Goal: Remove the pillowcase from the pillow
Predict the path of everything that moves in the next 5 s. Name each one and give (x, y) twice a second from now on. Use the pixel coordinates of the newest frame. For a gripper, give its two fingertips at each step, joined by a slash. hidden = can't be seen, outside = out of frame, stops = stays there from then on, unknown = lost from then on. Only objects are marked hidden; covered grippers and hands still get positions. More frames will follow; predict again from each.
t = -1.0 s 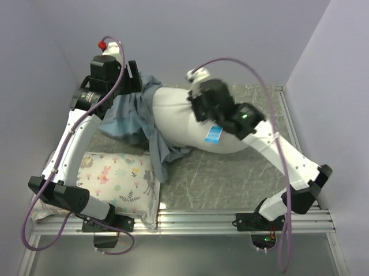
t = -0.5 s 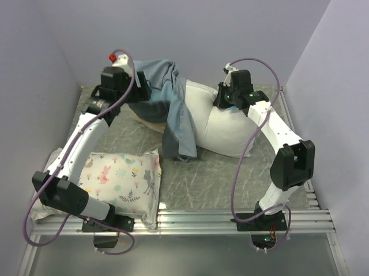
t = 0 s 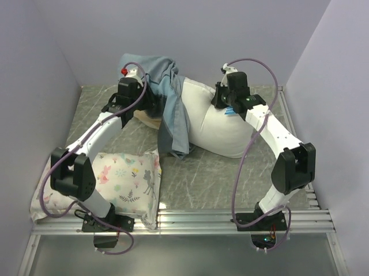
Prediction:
white pillow: (199, 114) (201, 117) (209, 116) (215, 112) (221, 116) (225, 119) (229, 125) (232, 125) (232, 124) (258, 133) (227, 125)
blue-grey pillowcase: (161, 99) (155, 102) (155, 104) (154, 100) (153, 99) (151, 100) (147, 105) (144, 107) (141, 112) (133, 121) (133, 122)
robot's left gripper: (151, 101)/(158, 100) (115, 94)/(115, 94) (108, 94)/(108, 94) (102, 86)/(102, 86) (99, 87)/(99, 87) (98, 81)/(98, 81) (94, 82)/(94, 82) (90, 82)/(90, 82) (89, 88)/(89, 88) (76, 91)/(76, 91) (92, 95)/(92, 95)
robot's right gripper: (212, 103)/(212, 103) (222, 104)/(223, 104) (235, 104)/(235, 104) (244, 96)/(244, 96) (251, 100)/(251, 100) (253, 102)/(254, 102) (259, 107)/(260, 108) (266, 107)/(266, 107) (269, 109)/(269, 109) (279, 109)/(280, 109) (254, 97)/(254, 97)

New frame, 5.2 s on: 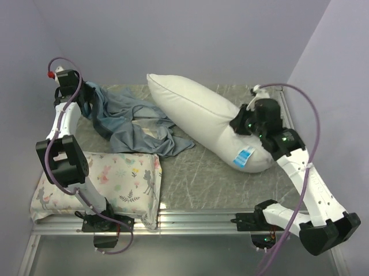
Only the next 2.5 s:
white pillow: (211, 121) (195, 121) (196, 111) (200, 111) (201, 113) (201, 114)
blue-grey pillowcase: (133, 122) (134, 126) (137, 129) (140, 130) stops
robot's left gripper: (94, 90)/(94, 90) (122, 100)/(122, 100) (132, 123)/(132, 122) (125, 124)/(137, 116) (127, 107)/(147, 103) (125, 115)/(145, 113)
robot's right gripper: (231, 122)/(232, 122) (200, 141)/(200, 141) (213, 128)/(213, 128) (218, 132)/(223, 135) (220, 120)/(236, 125) (222, 119)/(238, 122)

